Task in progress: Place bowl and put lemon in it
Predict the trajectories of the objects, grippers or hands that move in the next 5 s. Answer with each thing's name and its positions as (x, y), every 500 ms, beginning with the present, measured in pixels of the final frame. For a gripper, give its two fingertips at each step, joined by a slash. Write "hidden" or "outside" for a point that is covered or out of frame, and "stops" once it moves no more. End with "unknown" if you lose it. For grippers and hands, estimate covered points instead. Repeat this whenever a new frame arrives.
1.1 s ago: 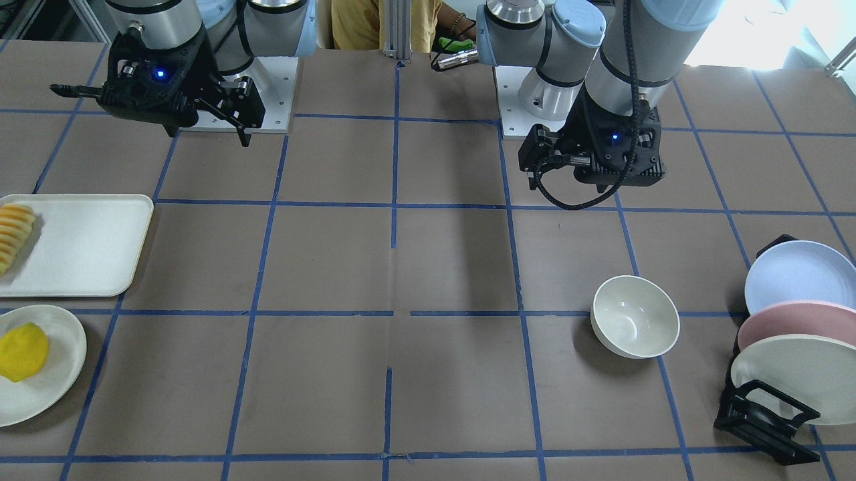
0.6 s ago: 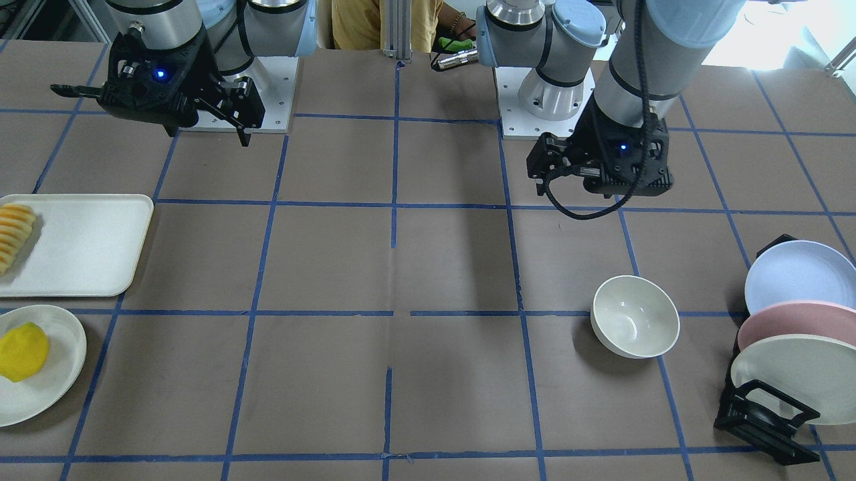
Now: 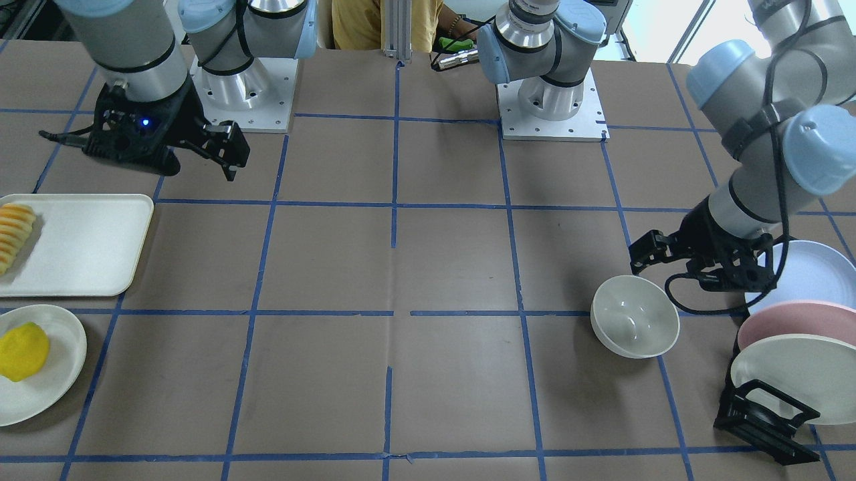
white bowl: (635, 317) (635, 317) (635, 317) (635, 317) (591, 310) (526, 302) (430, 300) (399, 301) stops
yellow lemon: (21, 351) (21, 351) (21, 351) (21, 351) (21, 351) (21, 351) (21, 351) (21, 353) (54, 343) (109, 325) (205, 322)
robot's left gripper: (682, 268)/(630, 267) (692, 313)/(646, 312) (683, 323)/(643, 319) (662, 324)/(659, 323) (646, 319)/(646, 319) (510, 302)/(510, 302) (440, 299)/(440, 299) (435, 302)/(435, 302) (470, 309)/(441, 311) (542, 251)/(484, 250) (608, 184)/(543, 179)
robot's right gripper: (231, 175)/(167, 163) (134, 247)/(75, 231) (46, 285)/outside (40, 319)/outside (54, 328)/outside (57, 333)/outside (62, 340)/(4, 342) (50, 345)/(10, 346) (40, 335)/outside (134, 316)/(94, 309) (294, 301)/(258, 293)

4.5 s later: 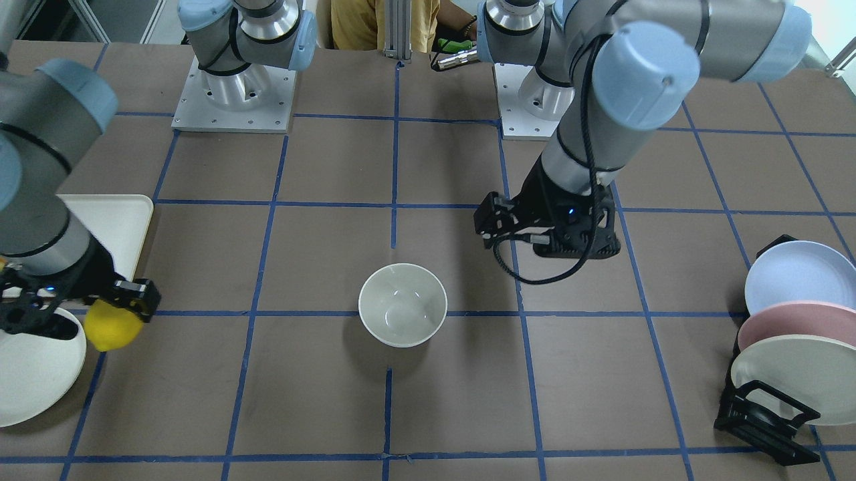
yellow lemon: (114, 323) (213, 321) (312, 319) (389, 317) (399, 314) stops
robot's left gripper: (548, 245)/(489, 243) (610, 182)/(545, 176) (602, 186)/(537, 180) (618, 193)/(554, 189) (620, 197)/(557, 193) stops
robot's right gripper: (147, 315)/(107, 308) (304, 300)/(268, 292) (380, 311)/(346, 306) (413, 307)/(380, 303) (420, 302)/(388, 299) (419, 307)/(388, 303) (424, 309)/(383, 304) (415, 303)/(365, 297) (318, 250)/(260, 245) (257, 195)/(193, 193) (250, 186)/(185, 184)

